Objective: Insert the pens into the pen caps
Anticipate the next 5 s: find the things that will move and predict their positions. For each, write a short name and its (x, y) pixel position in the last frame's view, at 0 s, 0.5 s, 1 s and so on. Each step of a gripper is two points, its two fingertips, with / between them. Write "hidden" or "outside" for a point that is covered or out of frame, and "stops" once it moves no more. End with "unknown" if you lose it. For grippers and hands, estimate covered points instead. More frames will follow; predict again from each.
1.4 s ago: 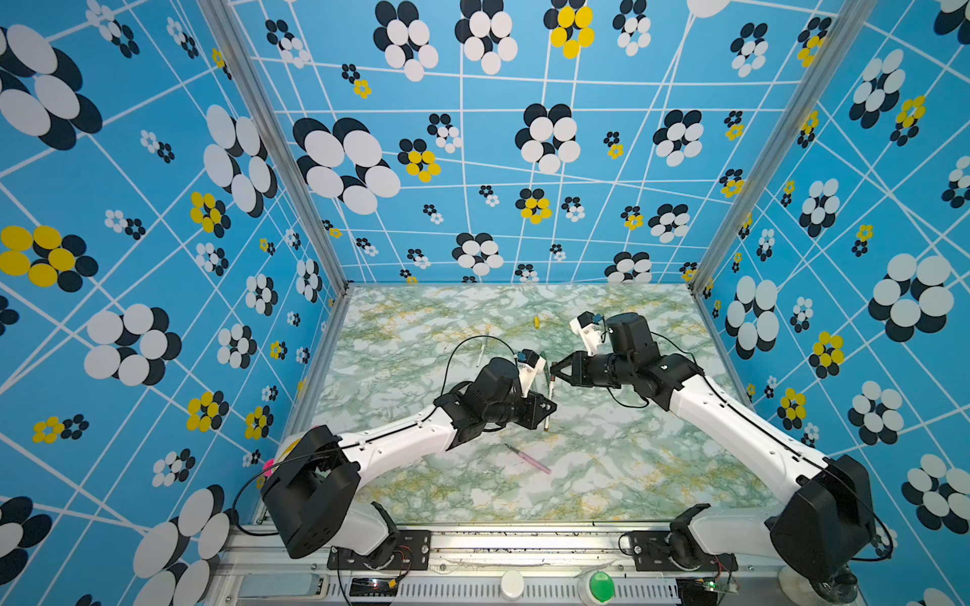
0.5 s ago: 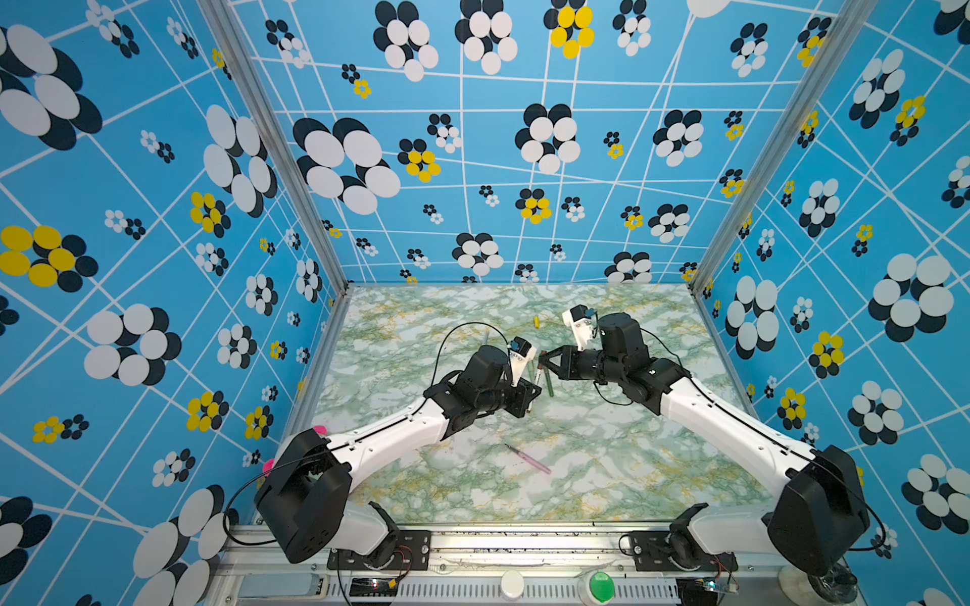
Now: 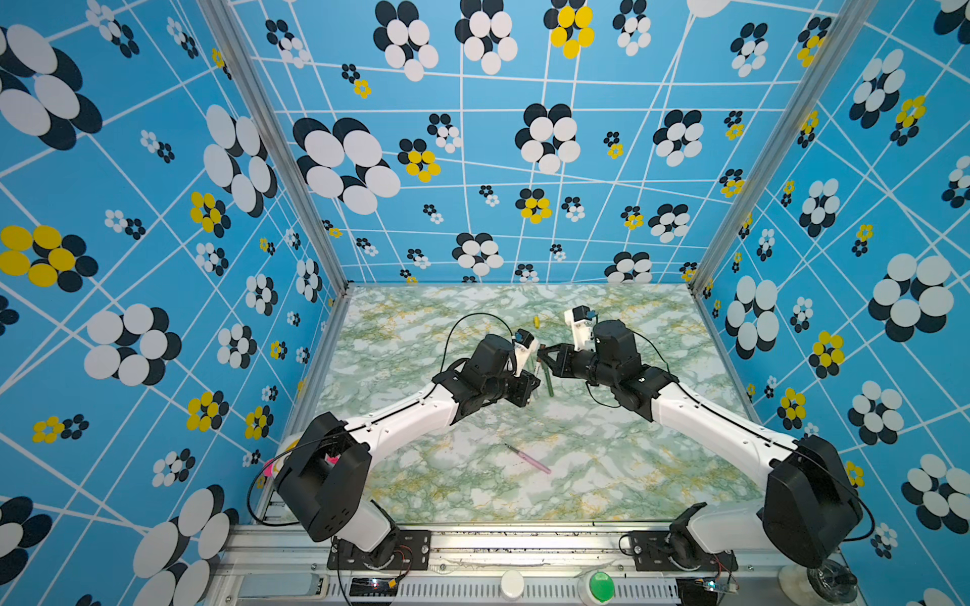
white pen: (532, 383) (536, 374) (540, 364) (543, 356) (545, 360) (547, 362) (548, 362) (553, 359) (558, 357) (563, 356) (566, 364)
brown pen cap: (540, 359) (541, 349) (543, 338) (544, 330) (547, 334) (549, 336) (550, 336) (555, 333) (561, 331) (565, 329) hidden
robot's left gripper: (537, 378)/(540, 380) (536, 376)/(539, 377) (544, 364)/(547, 366) (548, 358)/(551, 360) (551, 363)/(554, 365) (552, 363)/(555, 365) (551, 366)/(554, 367) (553, 363)/(556, 365) (554, 366)/(557, 367) (545, 368)/(562, 376) (530, 376)/(549, 387)
robot's right gripper: (537, 356)/(540, 356) (536, 353)/(538, 353) (539, 360)/(549, 360) (549, 365)/(559, 364) (551, 351)/(560, 350) (546, 349)/(551, 349) (545, 351)/(548, 351) (544, 351)/(549, 350) (545, 353)/(548, 352) (566, 345)/(569, 345) (576, 363)/(579, 363)

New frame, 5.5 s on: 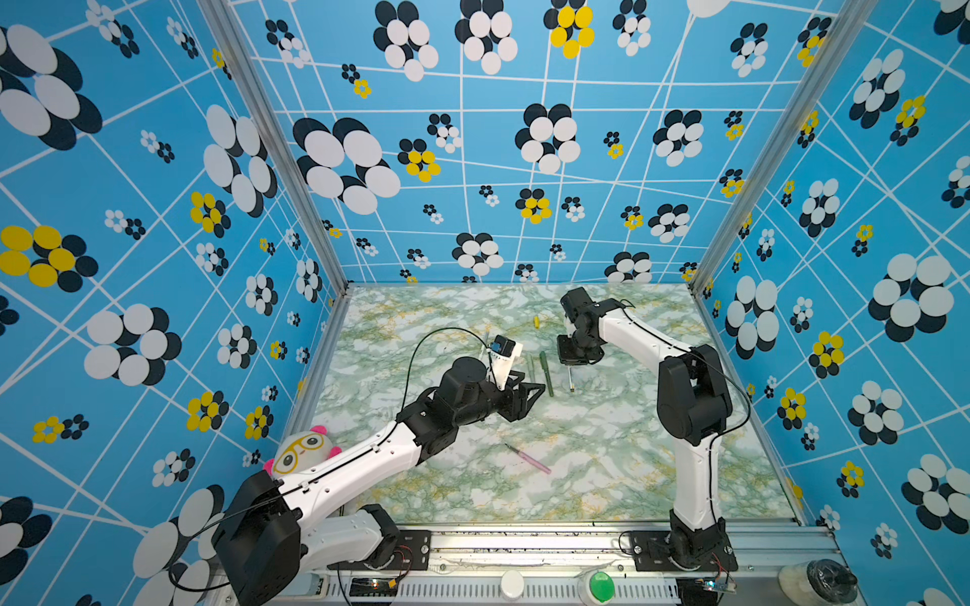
pink pen: (527, 458) (527, 458) (527, 458) (527, 458) (527, 458) (527, 458) (526, 460) (521, 467) (518, 471) (520, 467) (528, 416)
robot's left gripper: (525, 376)/(544, 388) (525, 378)/(544, 390) (525, 380)/(544, 391) (523, 378)/(543, 389) (522, 378)/(543, 389) (487, 357)/(516, 369) (418, 373)/(452, 370) (424, 378)/(455, 375) (428, 378)/(458, 375) (429, 378)/(459, 376) (437, 375)/(467, 373)
robot's right gripper: (567, 363)/(570, 363) (566, 367)/(569, 367) (564, 364)/(567, 364) (563, 364)/(567, 364) (562, 365)/(570, 365) (561, 348)/(573, 346) (526, 443)/(539, 432) (515, 469)/(526, 457) (514, 467)/(521, 459) (515, 460)/(517, 457) (526, 421)/(529, 419)

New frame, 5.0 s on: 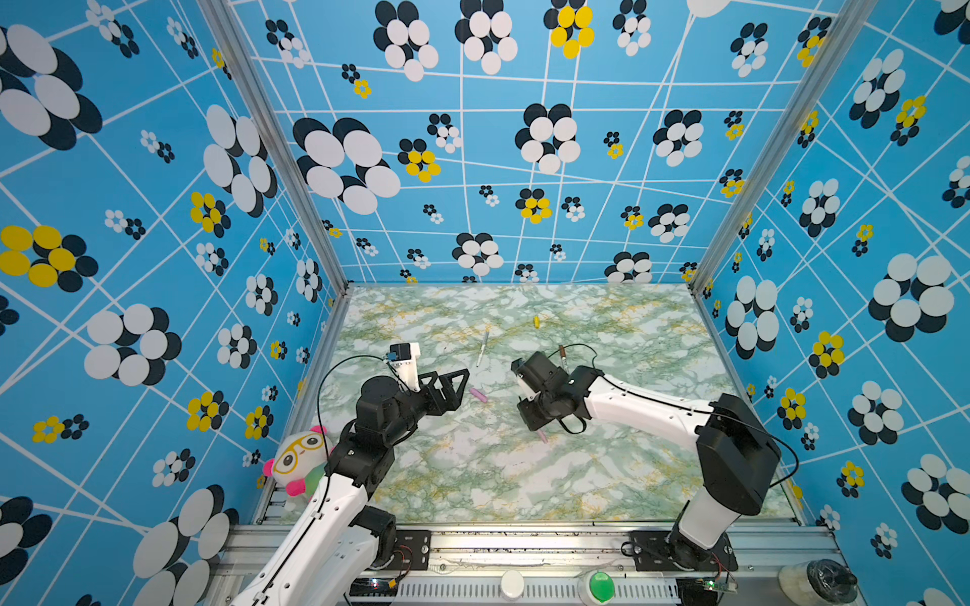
pink pen: (529, 412) (529, 360) (523, 350) (515, 356) (513, 356) (514, 356) (455, 356) (419, 369) stops
robot's left gripper: (438, 374)/(467, 372) (471, 370)/(492, 381) (500, 378)/(517, 387) (514, 371)/(526, 377) (518, 370)/(522, 372) (516, 369)/(519, 370) (459, 365)/(463, 365) (422, 379)/(426, 378) stops
robot's right gripper: (526, 415)/(529, 413) (534, 338)/(537, 338) (520, 348)/(522, 349) (510, 350)/(512, 350) (510, 351)/(511, 351) (510, 351)/(513, 350) (513, 353)/(523, 353) (464, 409)/(483, 411) (453, 409)/(473, 413) (466, 394)/(485, 401) (466, 381)/(482, 384)

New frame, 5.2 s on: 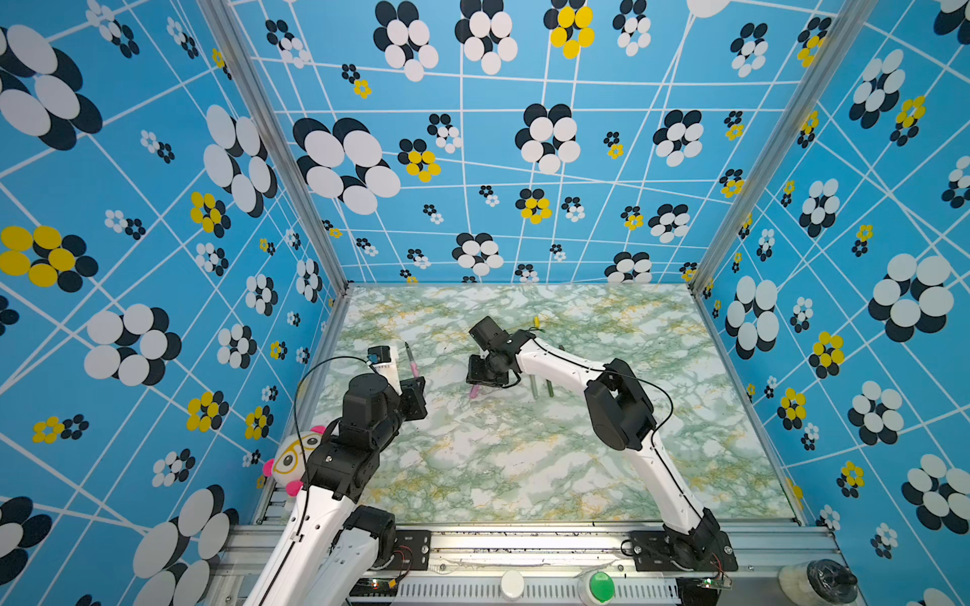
pink pen: (414, 371) (415, 371) (417, 371) (453, 380) (502, 390) (528, 390) stops
pink pen cap: (473, 391) (475, 391) (477, 391) (512, 370) (544, 348) (541, 348) (534, 348) (533, 350) (530, 353) stops
robot's left gripper: (419, 381)/(423, 380) (419, 380)/(423, 380) (420, 381)/(425, 380) (444, 387)/(448, 387) (509, 411)/(512, 412) (530, 405)/(534, 405) stops
robot's right gripper: (468, 381)/(482, 383) (474, 384)/(480, 384) (474, 385)/(478, 385) (501, 377)/(504, 378) (555, 341)/(558, 343) (541, 337)/(543, 339) (532, 337)/(534, 339) (531, 337)/(533, 338) (529, 343)/(531, 344) stops

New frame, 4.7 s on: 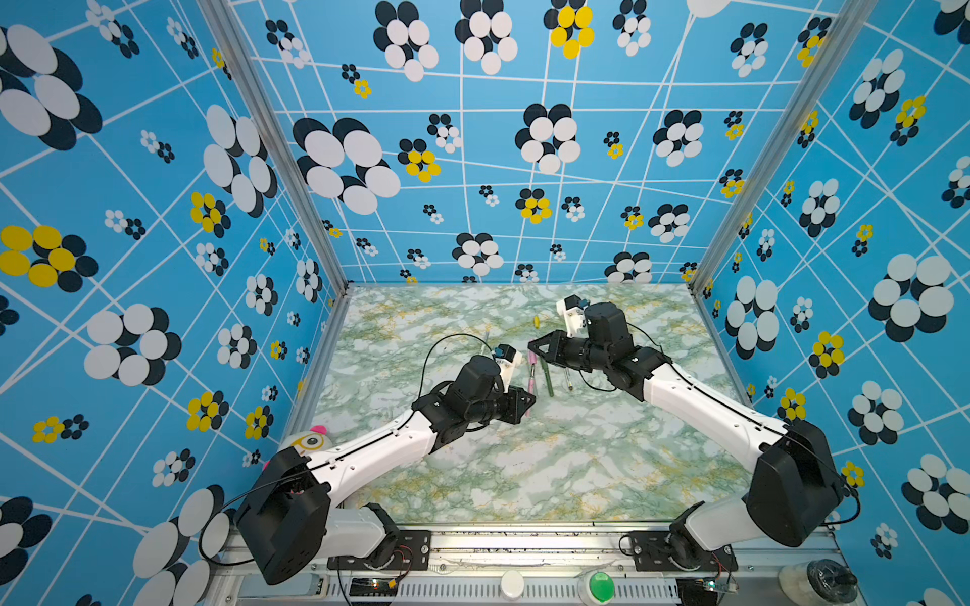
pink pen: (529, 385) (530, 386) (531, 386) (531, 386) (532, 386) (531, 385) (525, 382) (520, 380) (520, 375) (518, 361) (516, 355)
pink pen cap: (530, 356) (530, 359) (532, 358) (534, 359) (534, 359) (532, 360) (527, 363) (523, 364) (522, 360) (518, 341) (516, 332)
robot's left gripper: (531, 398)/(534, 399) (530, 400)/(533, 401) (531, 398)/(534, 399) (532, 399)/(535, 400) (532, 399)/(535, 400) (529, 393)/(533, 394) (525, 390)/(529, 391) (518, 388)/(521, 389) (519, 380)/(523, 381) (525, 372)/(528, 373) (517, 369)/(520, 369)
robot's right gripper: (529, 346)/(532, 347) (529, 348)/(532, 349) (532, 346)/(534, 346) (534, 346)/(536, 347) (535, 347)/(537, 347) (531, 350)/(533, 350) (528, 353)/(530, 353) (521, 353)/(523, 354) (521, 348)/(523, 349) (529, 337)/(532, 338) (538, 337)/(549, 337)

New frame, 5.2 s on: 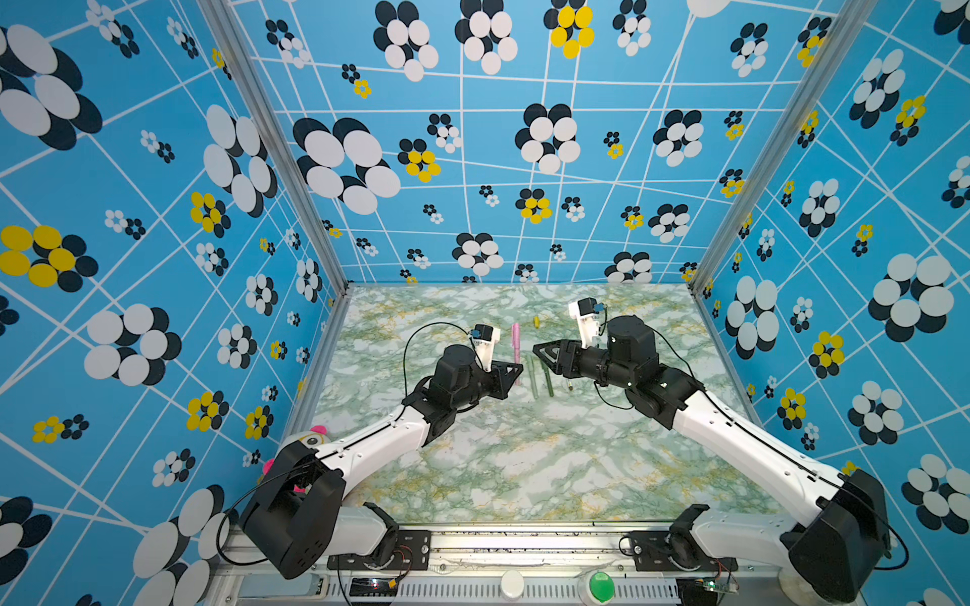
pink pen: (517, 355) (521, 356) (522, 358) (527, 355) (552, 351) (586, 365) (596, 365) (592, 368) stops
pink pen cap: (517, 332) (520, 334) (520, 335) (526, 333) (546, 324) hidden hidden hidden hidden hidden hidden
robot's left gripper: (519, 367)/(522, 368) (525, 370)/(528, 370) (524, 371)/(527, 371) (524, 371)/(527, 372) (508, 365)/(525, 370) (497, 375)/(516, 380) stops
robot's right gripper: (534, 348)/(545, 348) (518, 361)/(526, 361) (517, 360)/(522, 360) (518, 359)/(520, 359) (551, 344)/(554, 344) (585, 365)/(589, 365) (595, 368)/(599, 368) (590, 367)/(593, 366) stops

